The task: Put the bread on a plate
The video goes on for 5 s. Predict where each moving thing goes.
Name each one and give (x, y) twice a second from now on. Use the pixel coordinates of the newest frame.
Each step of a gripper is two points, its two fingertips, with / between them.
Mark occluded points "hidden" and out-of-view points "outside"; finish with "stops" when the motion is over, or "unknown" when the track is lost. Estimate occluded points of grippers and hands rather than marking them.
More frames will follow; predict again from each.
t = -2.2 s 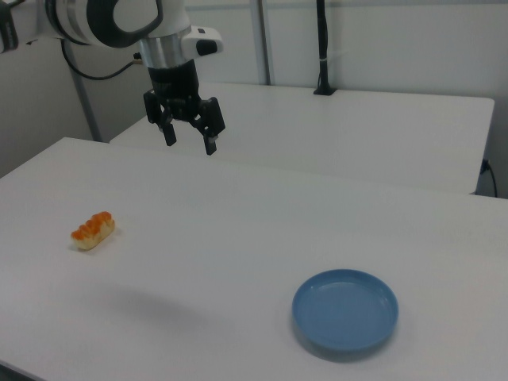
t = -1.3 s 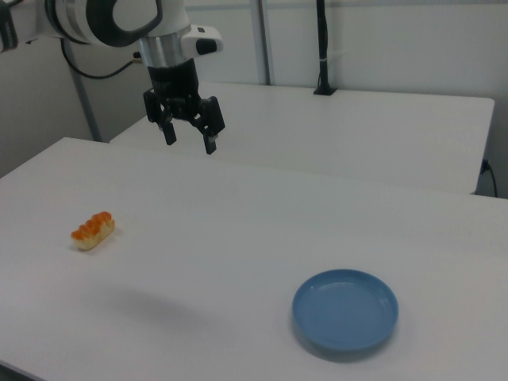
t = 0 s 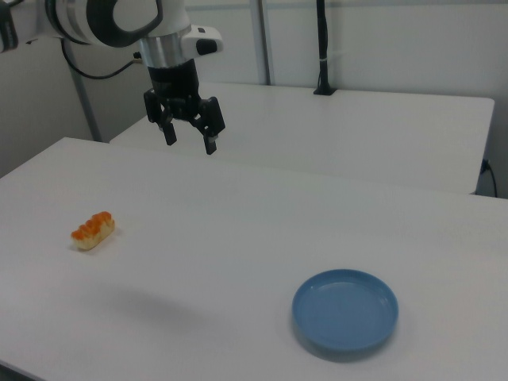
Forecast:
gripper: (210, 152)/(174, 144) (210, 153)/(173, 145) (208, 152)/(171, 145) (199, 154)/(163, 146) (191, 159)/(155, 152) (172, 185)/(137, 181) (137, 199)/(105, 188) (109, 210)/(81, 199) (99, 222)/(75, 212) (99, 230)/(76, 221) (102, 236)/(81, 228)

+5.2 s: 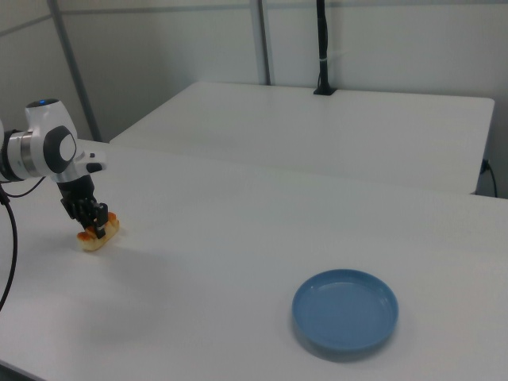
orange-topped bread: (98, 232) (136, 203) (179, 182) (228, 167) (273, 209) (318, 255) (334, 285) (336, 295) stops
gripper: (100, 236)/(88, 232) (120, 212)/(115, 210) (188, 175)/(183, 173) (227, 170)/(221, 168) (290, 203)/(284, 200) (324, 262)/(319, 259) (334, 294)/(328, 290) (350, 304)/(322, 286) (338, 263)/(304, 244) (246, 163)/(213, 150) (197, 146)/(164, 136)

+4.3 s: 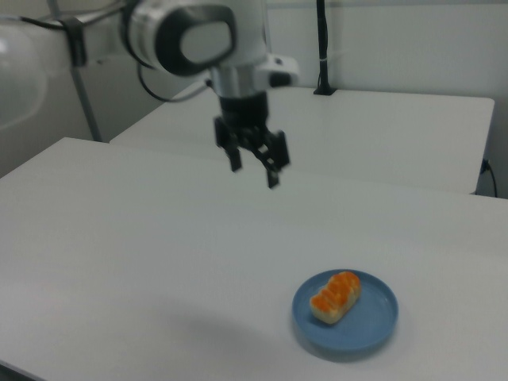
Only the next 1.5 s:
gripper: (277, 190)/(242, 175) (203, 144)/(171, 134) (207, 154)/(172, 147) (207, 155)/(171, 148)

